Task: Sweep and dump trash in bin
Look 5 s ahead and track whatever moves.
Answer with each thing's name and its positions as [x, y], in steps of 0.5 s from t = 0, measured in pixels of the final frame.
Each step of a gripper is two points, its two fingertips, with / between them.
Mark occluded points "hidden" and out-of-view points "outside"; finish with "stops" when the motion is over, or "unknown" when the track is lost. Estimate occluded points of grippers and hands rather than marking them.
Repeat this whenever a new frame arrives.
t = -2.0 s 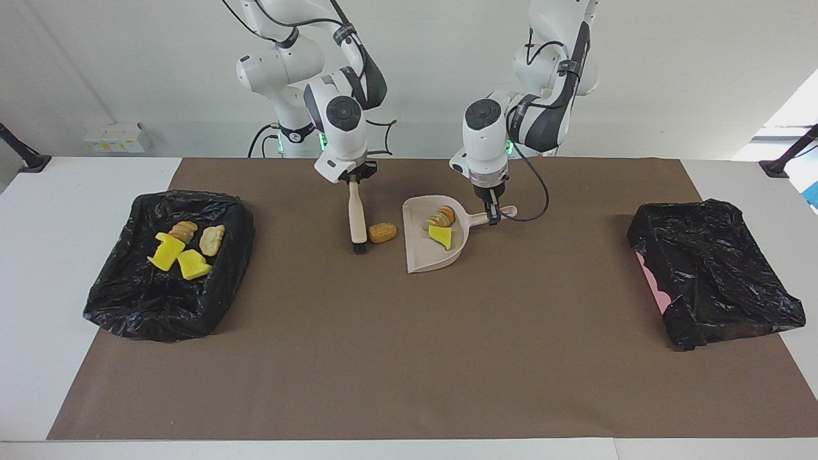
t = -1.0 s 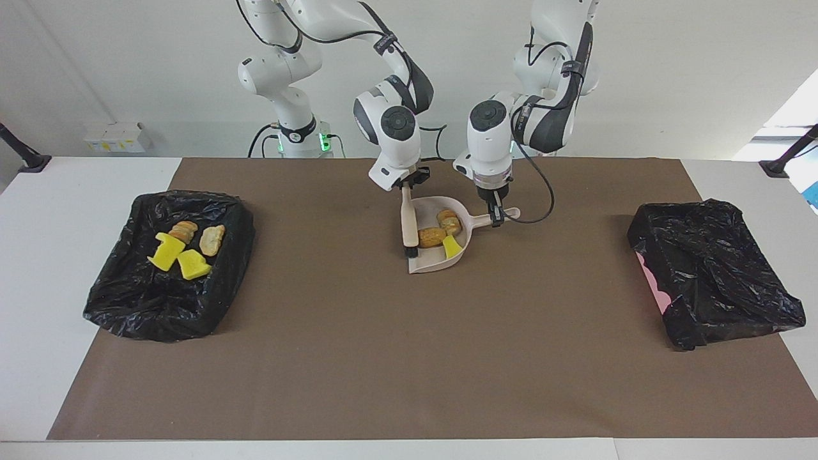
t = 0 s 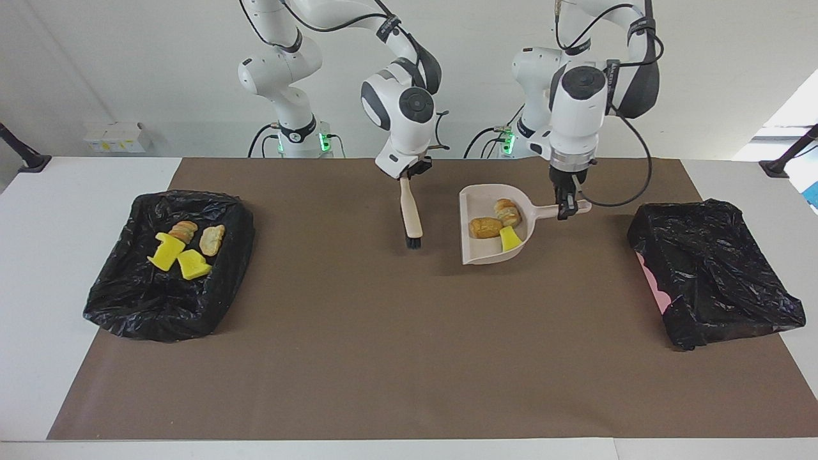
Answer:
beige brush with black bristles: [410, 208] [433, 202] [442, 204] stops
beige dustpan: [501, 222] [577, 212] [667, 208] [730, 216] [761, 216] [778, 209] [750, 211] [677, 234] [603, 260] [539, 284] [488, 310]
golden brown bread roll: [484, 227] [564, 217] [660, 213] [716, 221] [708, 230] [681, 238] stops
small striped croissant: [506, 212] [582, 200] [668, 193] [722, 200] [717, 212] [693, 225] [690, 229] hidden [690, 229] stops
yellow sponge piece: [510, 239] [592, 228] [694, 221] [755, 226] [756, 232] [734, 237] [729, 240] hidden [729, 240] stops
robot's left gripper: [562, 209]/[564, 218] [643, 193]/[648, 202] [736, 174]/[746, 182] [805, 170]/[817, 177] outside outside outside [732, 178]/[745, 185] [628, 200]/[641, 206] [547, 219]/[560, 221] [478, 250]/[491, 250]
robot's right gripper: [400, 178]/[408, 178] [425, 174]/[433, 173] [434, 179]/[444, 178] [423, 169]/[454, 167] [387, 166]/[422, 167] [336, 182]/[375, 180] [274, 182]/[318, 179] [224, 188]/[270, 184] [182, 187]/[230, 185] [158, 183]/[206, 184] [163, 181]/[210, 184]

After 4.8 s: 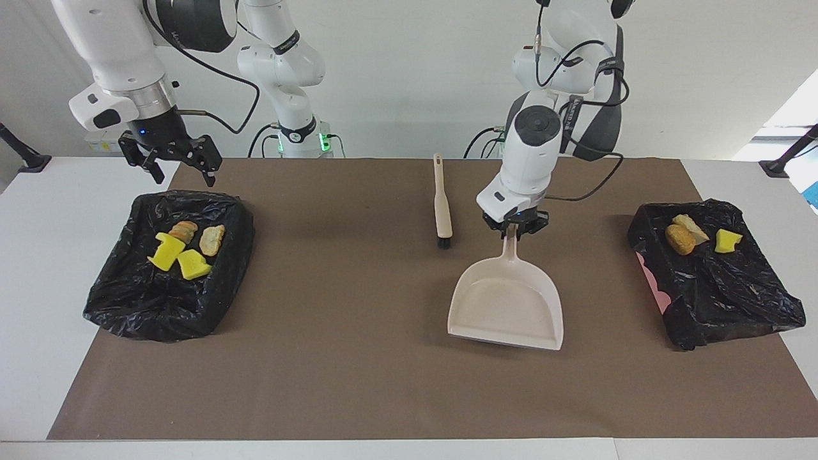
beige dustpan: [506, 299] [469, 320] [456, 328] stops
robot's left gripper: [506, 236]/[518, 238] [461, 260]/[473, 260] [446, 269]/[458, 270] [438, 267]/[461, 267] [461, 248]/[500, 247] [548, 212]/[591, 213] [631, 167]/[679, 170] [646, 142]/[694, 145] [643, 141]/[690, 145] [635, 142]/[682, 145] [628, 140]/[674, 143]
robot's right gripper: [163, 181]/[210, 184] [163, 181]/[210, 184] [163, 181]/[210, 184] [163, 181]/[210, 184] [163, 181]/[210, 184] [152, 179]/[198, 183] [165, 170]/[210, 174] [174, 168]/[221, 170] [175, 164]/[222, 166] [184, 164]/[230, 165] [184, 164]/[230, 165]

